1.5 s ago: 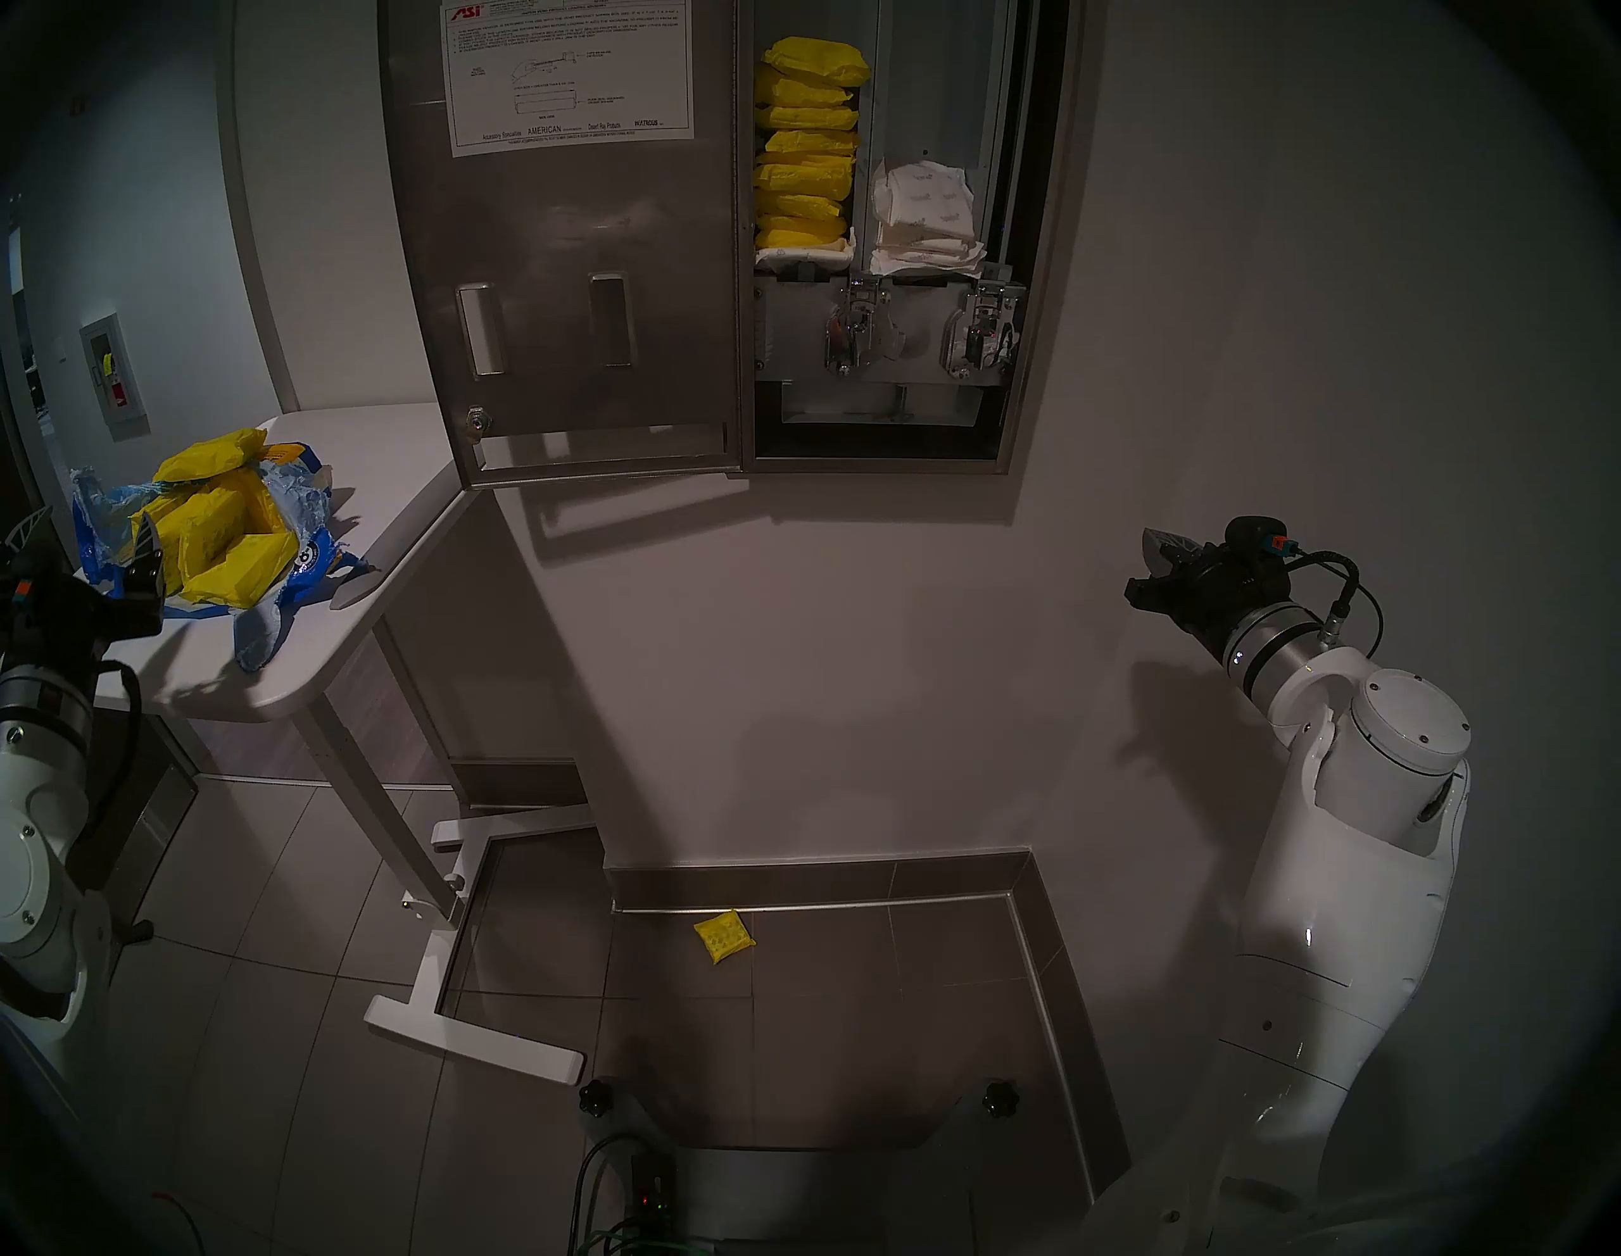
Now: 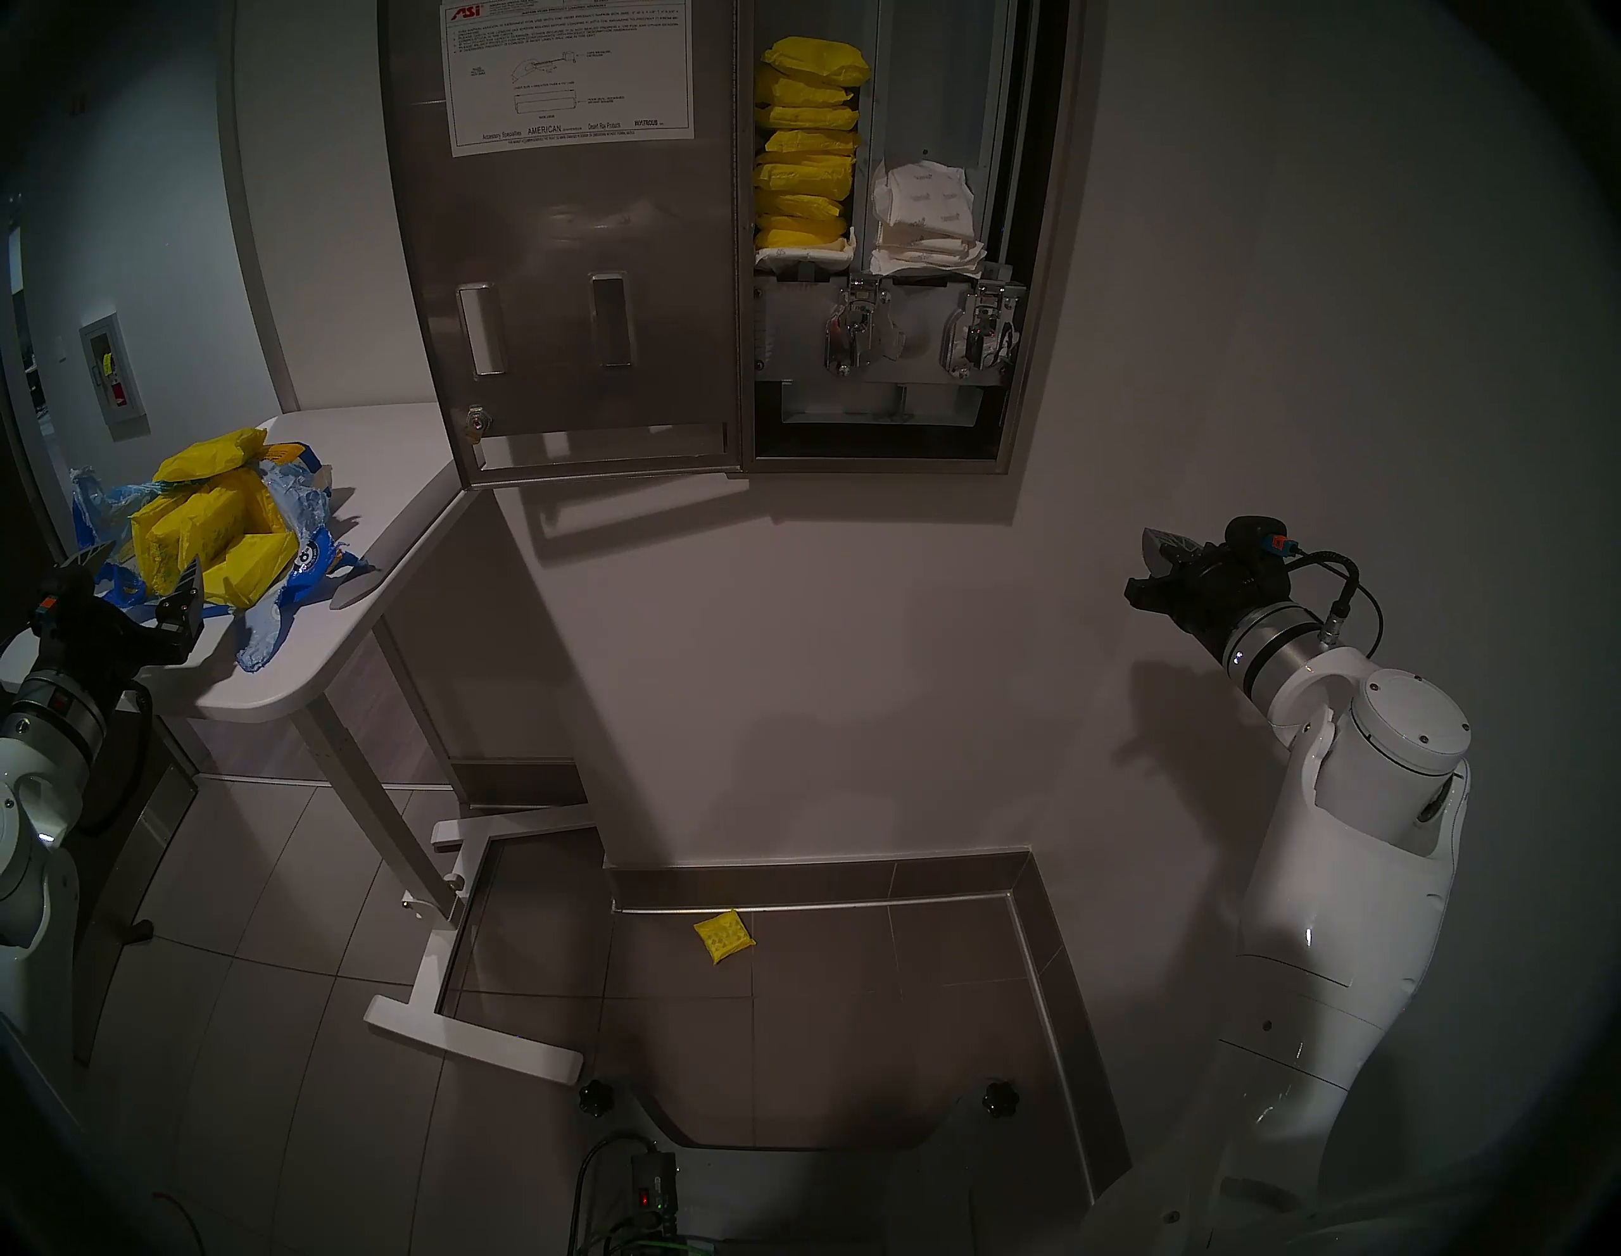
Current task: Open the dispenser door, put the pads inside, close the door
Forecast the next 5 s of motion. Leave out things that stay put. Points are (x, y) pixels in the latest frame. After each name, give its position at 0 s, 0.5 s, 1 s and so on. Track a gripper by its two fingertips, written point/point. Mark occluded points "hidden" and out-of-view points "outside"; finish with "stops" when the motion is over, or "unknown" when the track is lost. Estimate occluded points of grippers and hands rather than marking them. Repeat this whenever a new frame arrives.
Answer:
robot's left gripper: (102, 573)/(169, 588) (103, 559)/(169, 573) (97, 576)/(157, 588) (101, 564)/(165, 576) (104, 556)/(170, 567) (115, 562)/(185, 571) (124, 567)/(197, 576) (120, 570)/(190, 577) (126, 561)/(198, 569) stops

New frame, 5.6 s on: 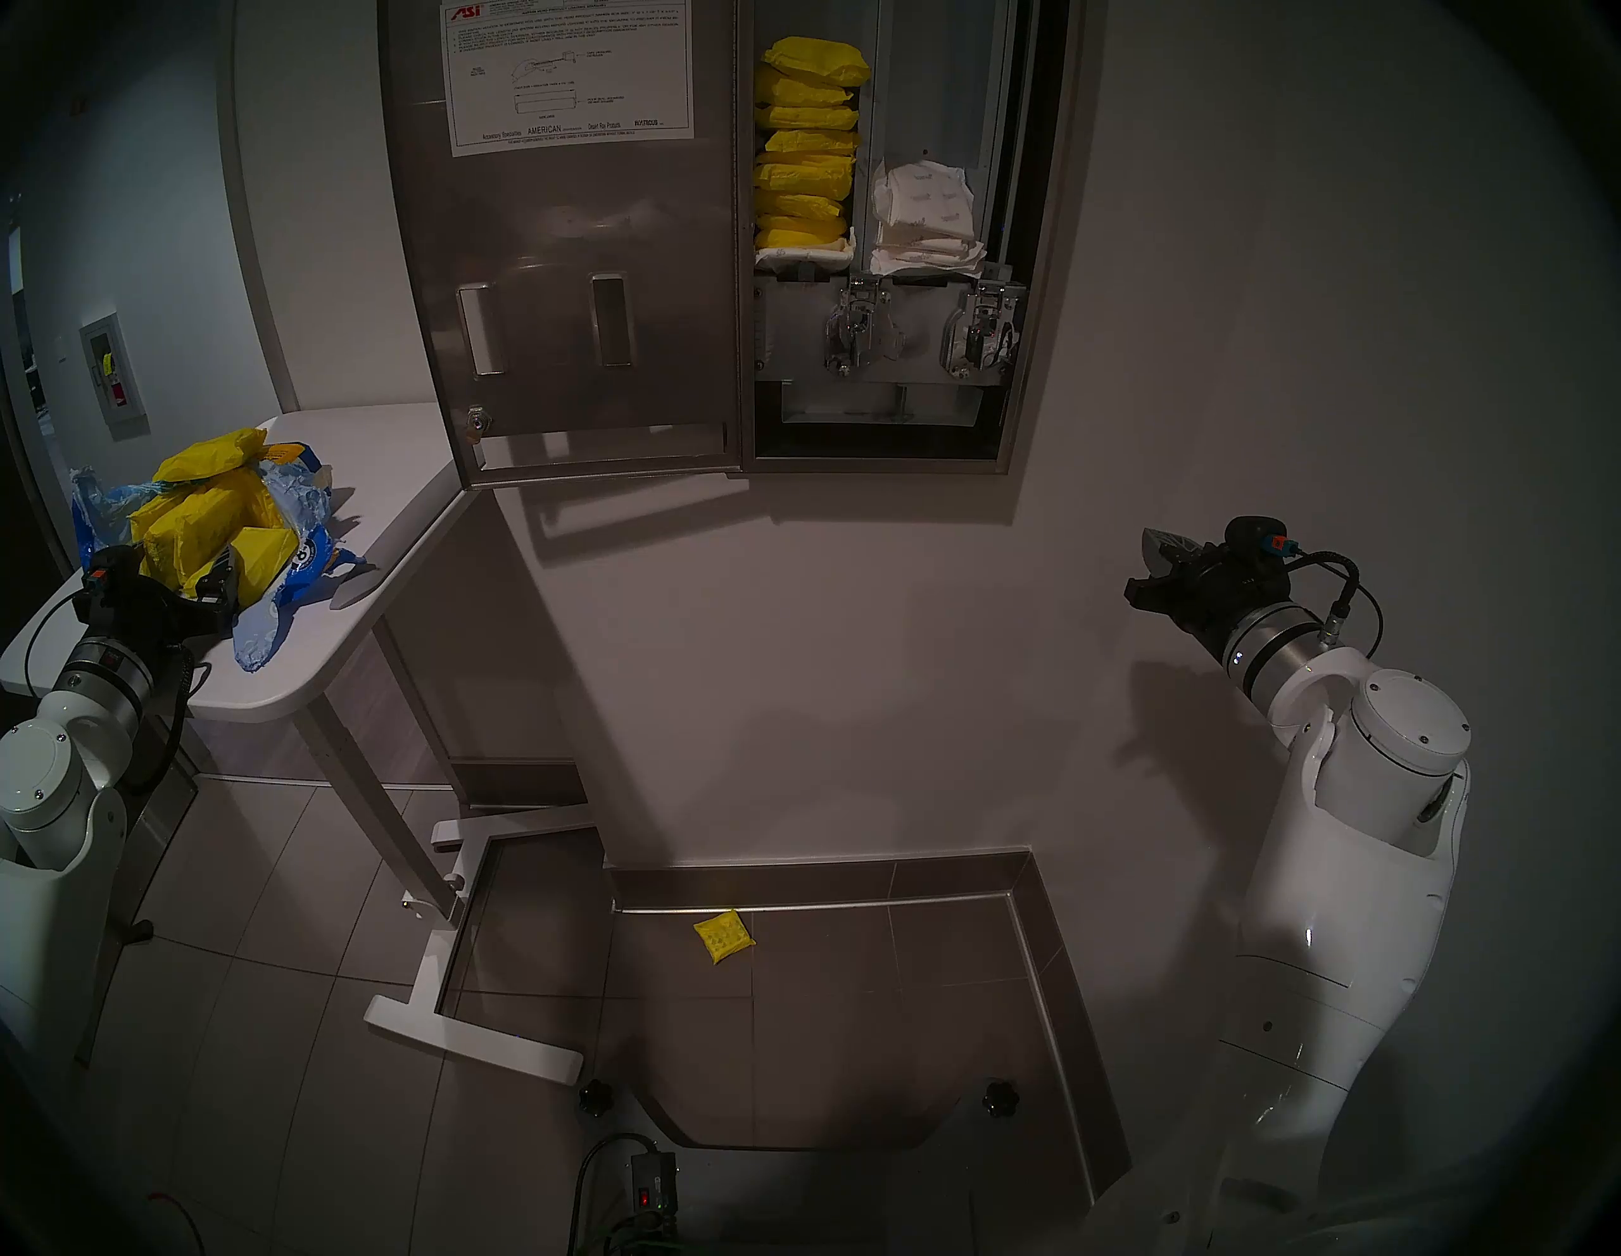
yellow wrapped pad: (198, 534) (198, 534) (202, 533) (208, 531) (215, 529) (213, 529) (211, 529) (226, 525) (230, 523) (224, 520) (214, 505)
yellow wrapped pad: (172, 537) (172, 537) (177, 536) (185, 534) (192, 532) (189, 532) (186, 532) (203, 528) (207, 526) (201, 524) (190, 507)
blue plastic bag of pads: (215, 547) (215, 547) (219, 545) (226, 542) (233, 539) stops
robot's left gripper: (132, 566)/(205, 571) (128, 561)/(200, 566) (134, 561)/(208, 566) (143, 560)/(219, 565) (157, 560)/(237, 566) (157, 558)/(237, 565) (139, 550)/(214, 554) (172, 544)/(252, 553) (175, 543)/(256, 553) (153, 558)/(218, 563) (178, 565)/(182, 566)

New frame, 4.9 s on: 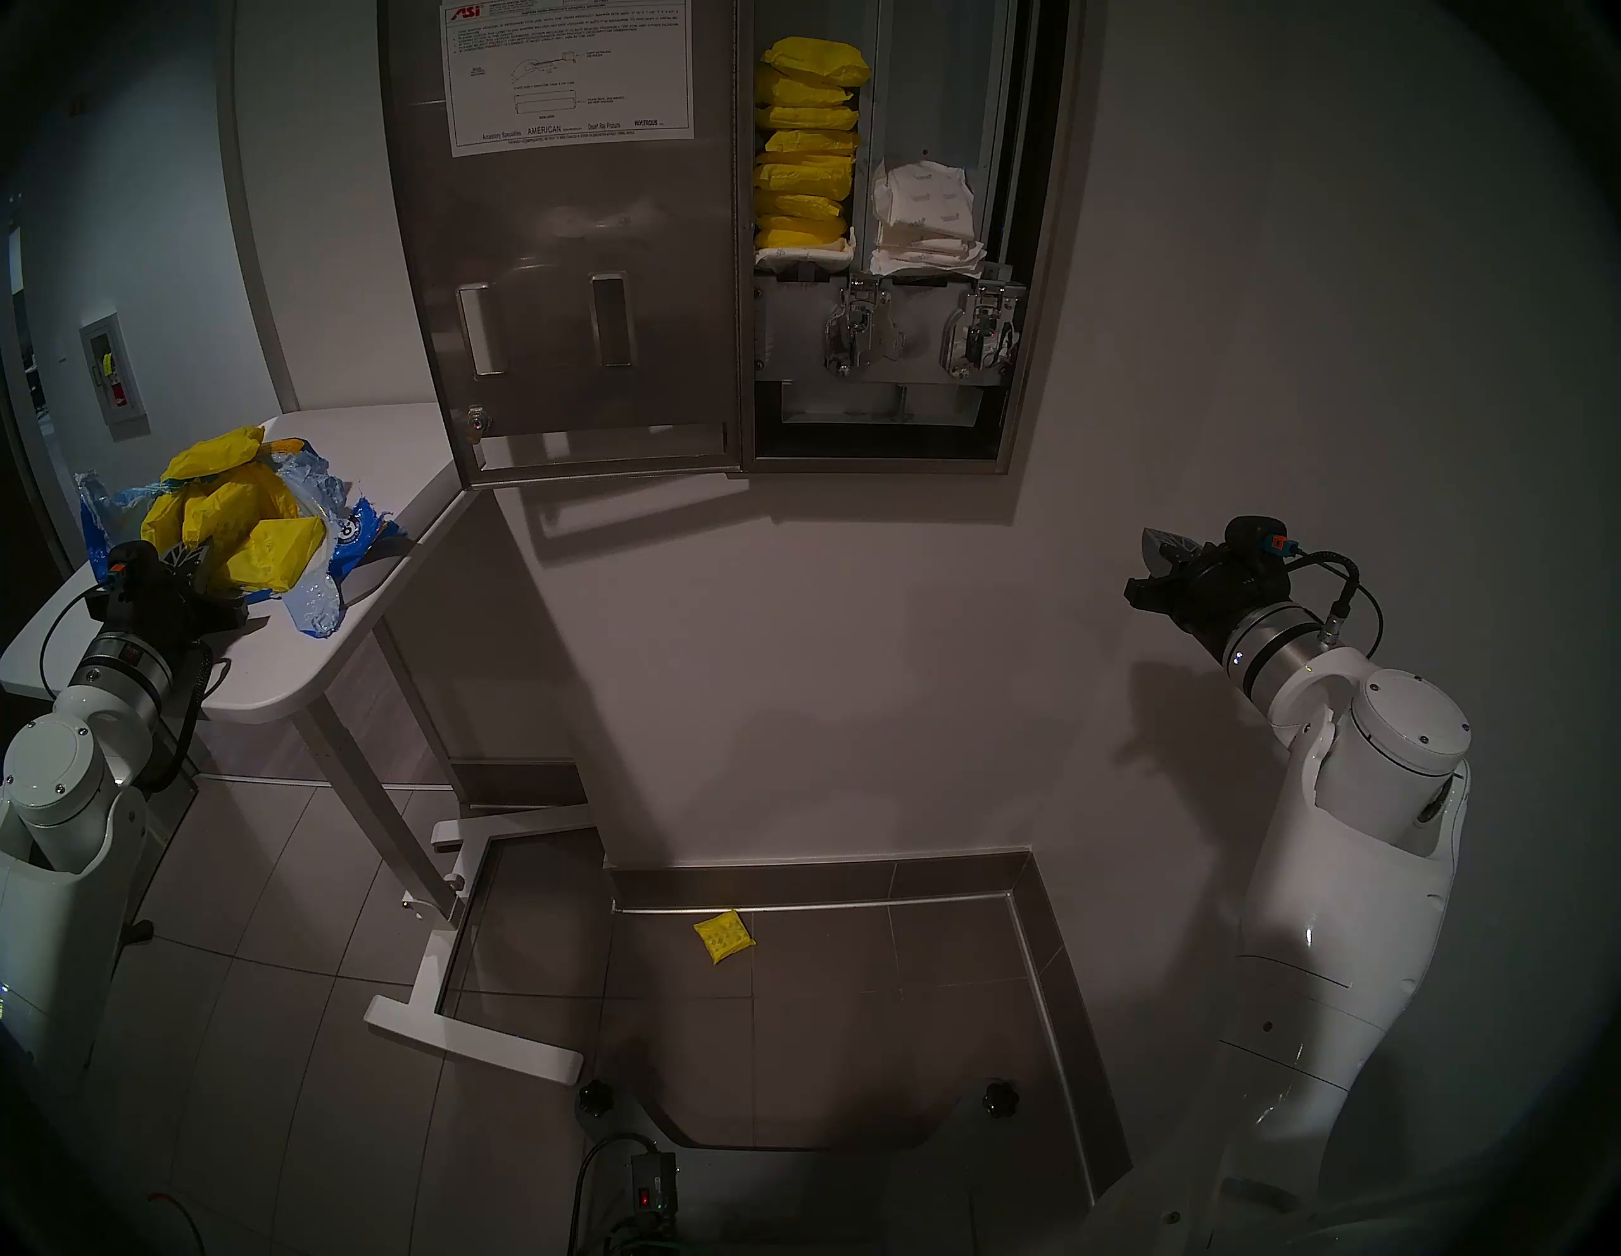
yellow wrapped pad: (218, 522) (199, 439) (181, 356) (193, 246) (272, 127) (441, 141) (623, 182) (754, 243) (783, 234) (785, 183) (793, 130)
yellow wrapped pad: (195, 524) (169, 438) (142, 353) (142, 242) (202, 124) (353, 121) (532, 143) (671, 201) (697, 202) (696, 158) (702, 108)
robot's left gripper: (178, 565)/(182, 566) (162, 545)/(166, 545) (135, 451)/(138, 450) outside (188, 253)/(190, 252) (291, 285)/(298, 289) (461, 331)/(468, 337) (624, 356)/(630, 361) (673, 323)/(677, 328) (671, 253)/(675, 257) (682, 178)/(686, 182)

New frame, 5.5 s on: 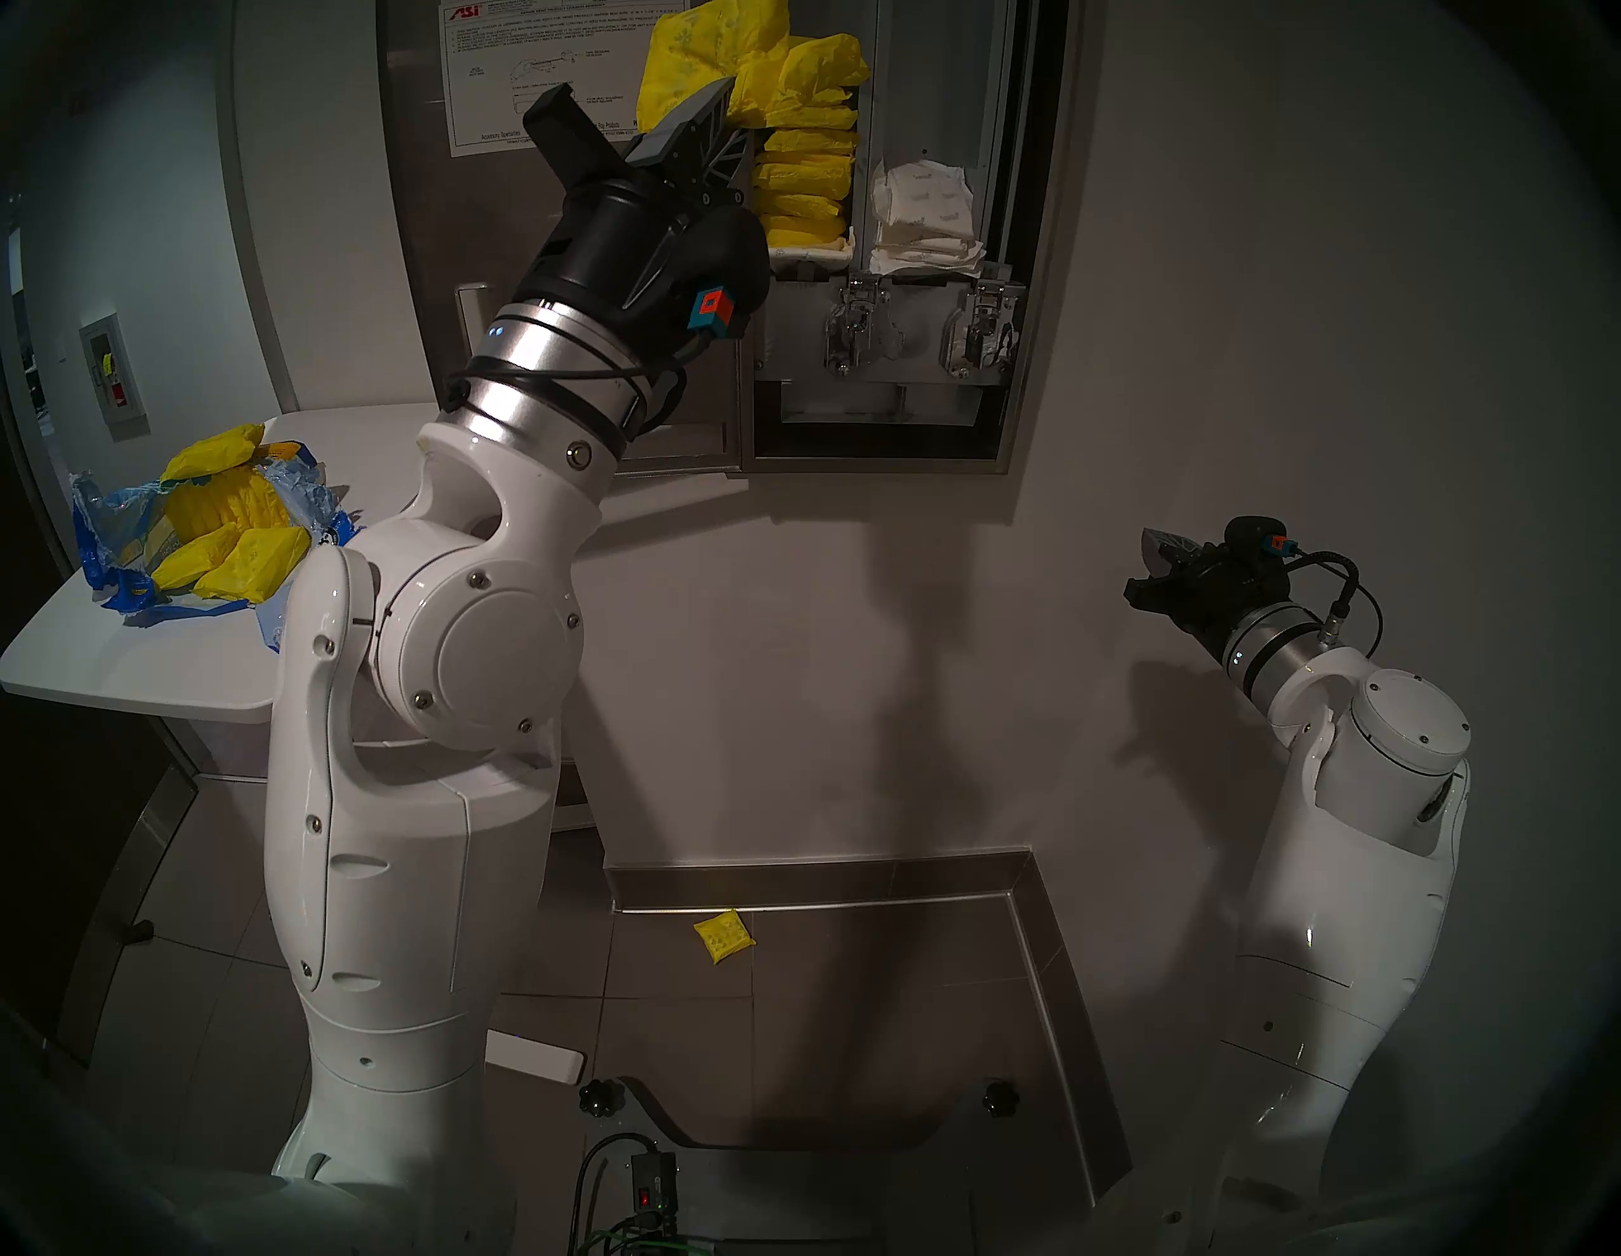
yellow wrapped pad: (800, 76) (836, 65) (843, 63) (822, 45) (814, 10) (807, 9) (799, 8) (808, 8) (821, 8) (832, 8) (831, 16)
yellow wrapped pad: (709, 58) (751, 39) (768, 43) (748, 25) (742, 5) hidden hidden hidden hidden hidden hidden
robot's left gripper: (704, 143)/(708, 148) (742, 109)/(745, 114) (769, 112)/(771, 117) (758, 82)/(760, 86) (764, 42)/(766, 46) (752, 17)/(753, 21) (750, 25)/(751, 29) outside outside (785, 11)/(785, 15) (794, 5)/(794, 9)

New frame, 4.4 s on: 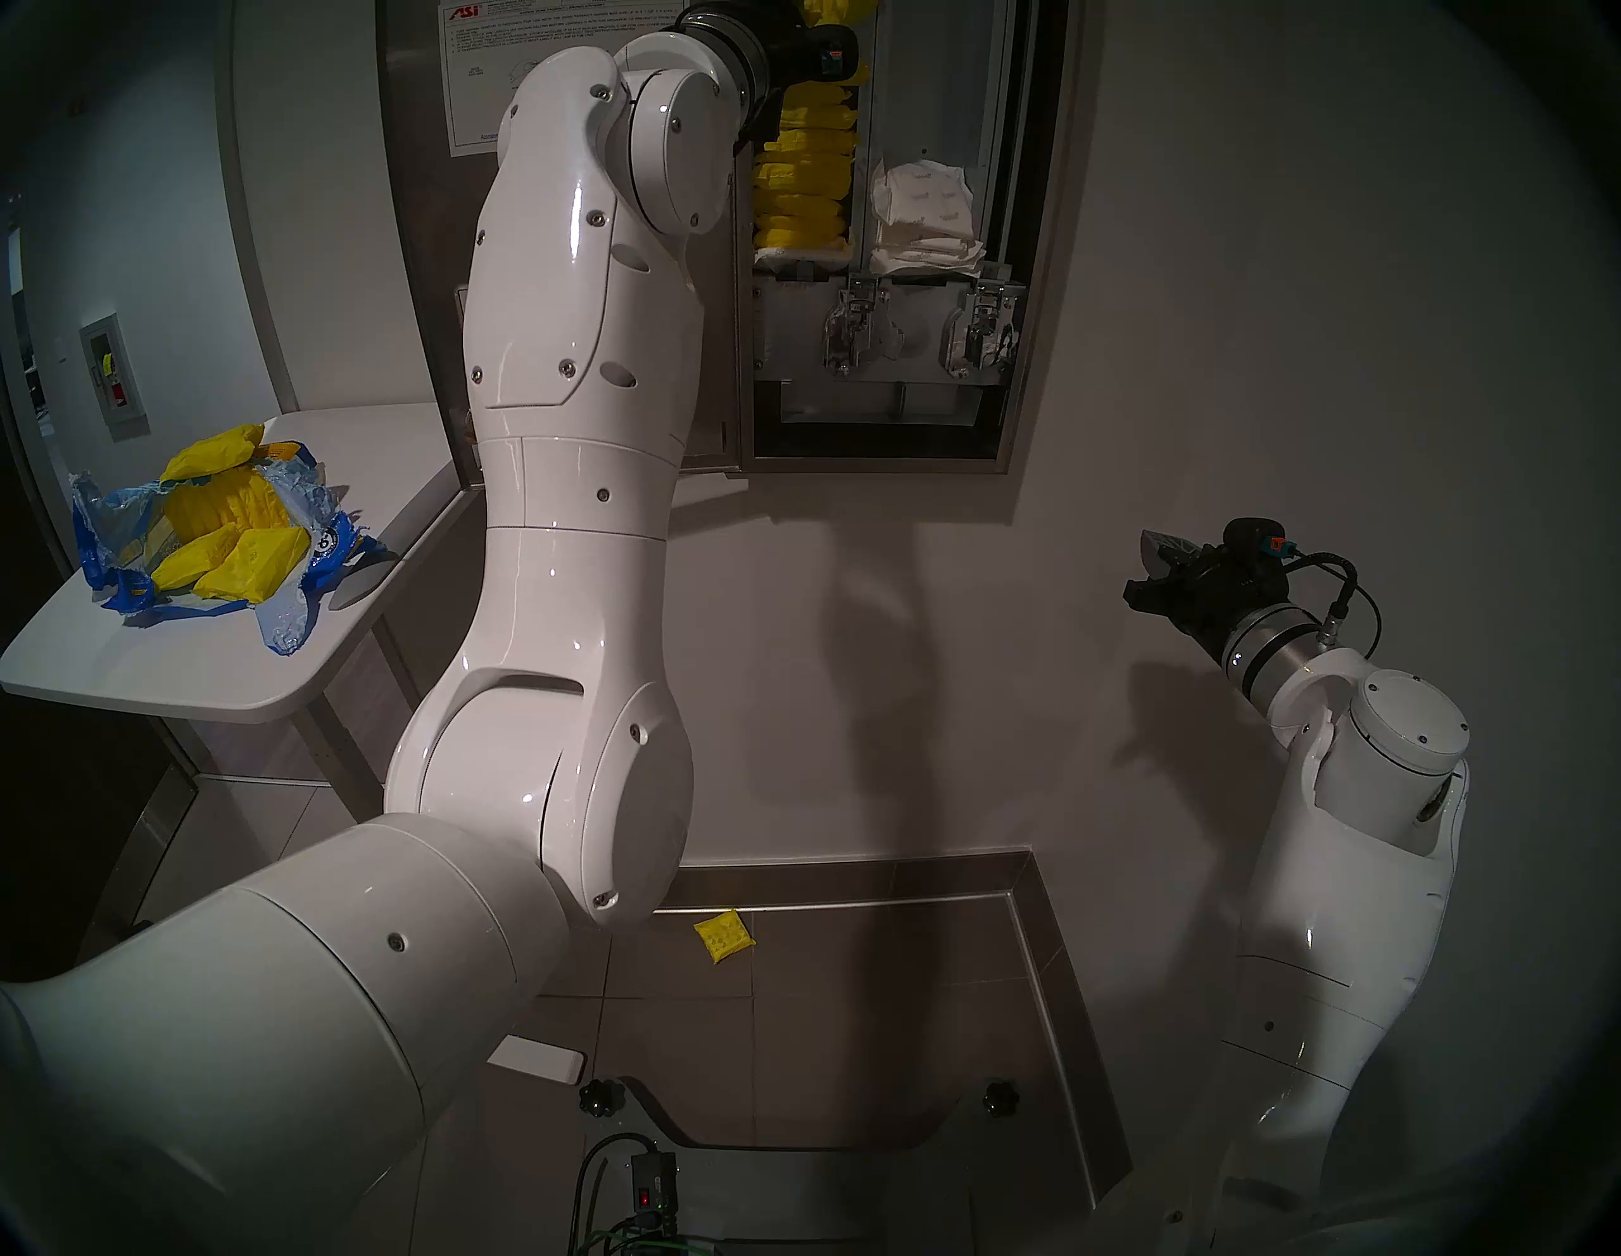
yellow wrapped pad: (831, 8) (832, 14) (828, 31) (824, 42) (820, 40) stops
robot's left gripper: (784, 11)/(784, 15) (794, 6)/(794, 10) (795, 4)/(796, 7) (802, 35)/(803, 38) (807, 32)/(808, 36) outside/(832, 42) outside/(840, 24) outside/(838, 38) outside/(783, 24) outside outside

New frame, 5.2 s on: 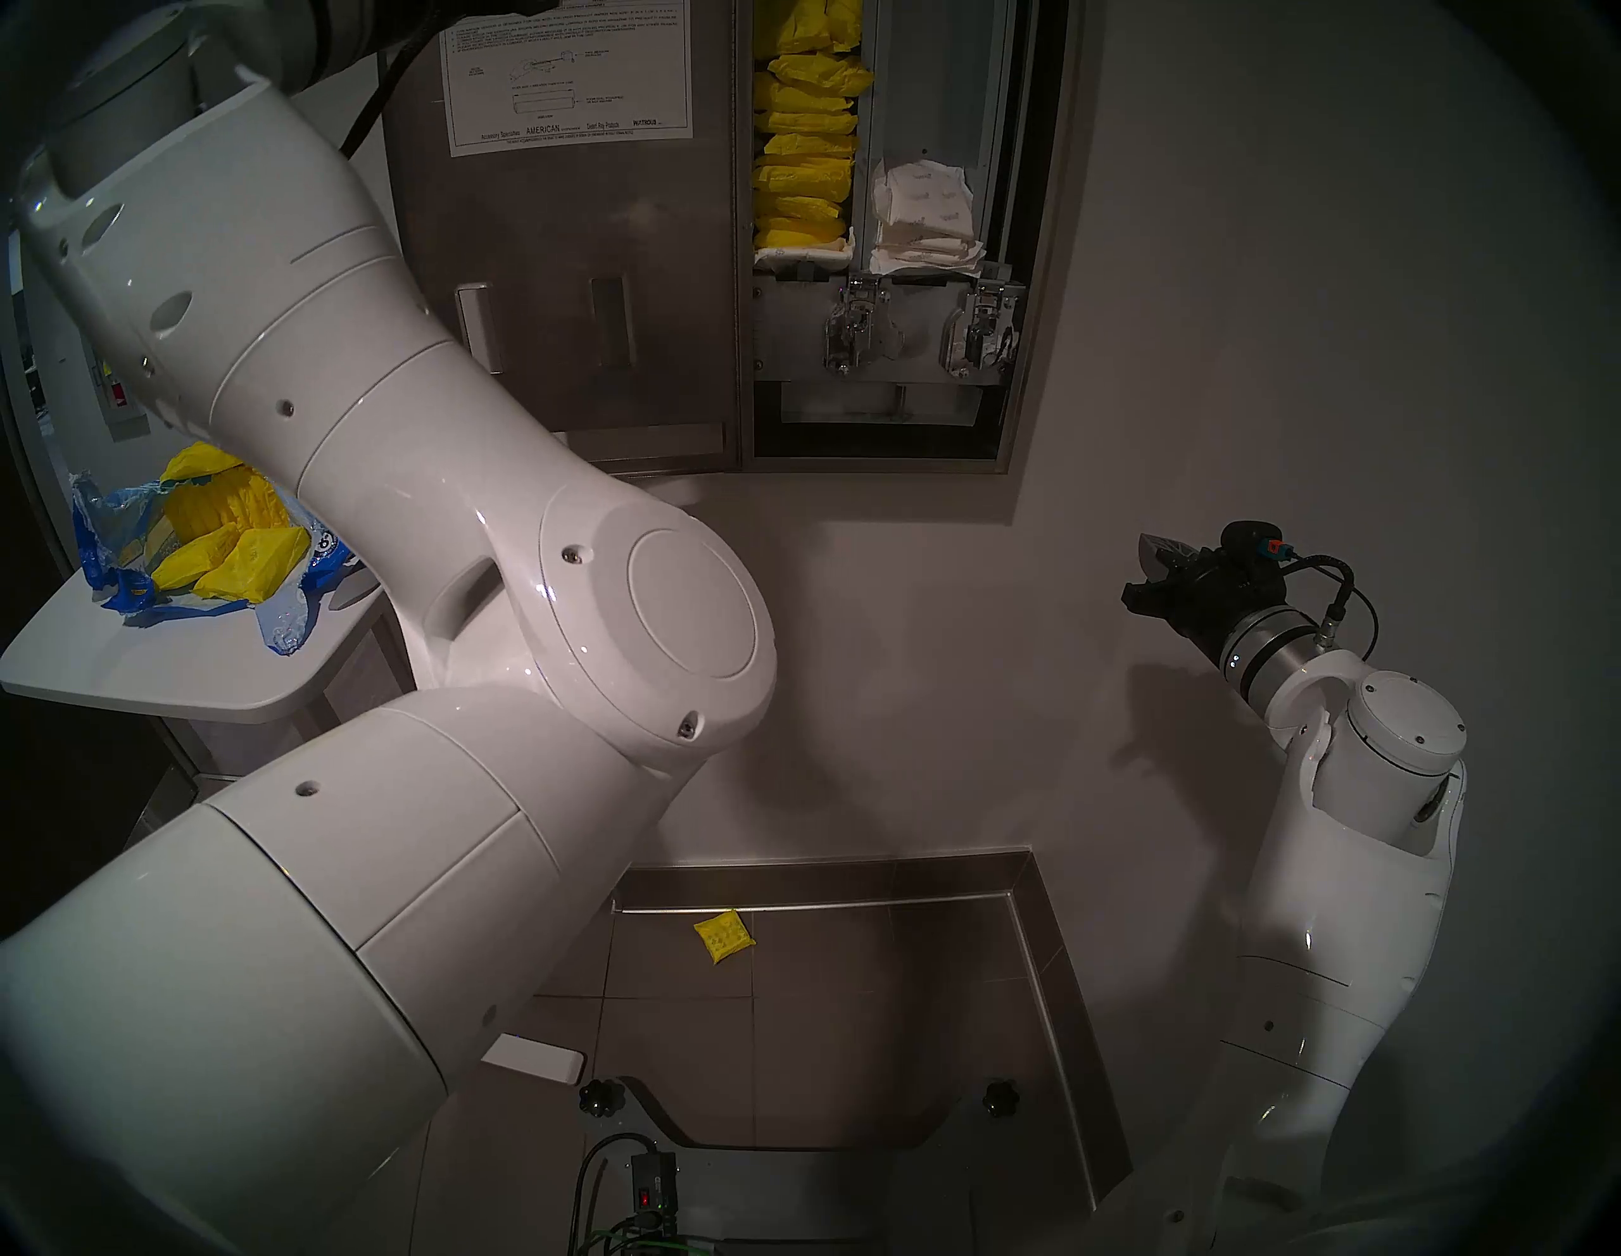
robot's left gripper: outside outside/(392, 52) outside/(313, 111) (223, 266)/(315, 256) (239, 289)/(325, 289) (315, 286)/(393, 292) (335, 301)/(403, 304) (356, 303)/(421, 307) (373, 287)/(437, 289) (367, 271)/(432, 270) (354, 273)/(419, 264)

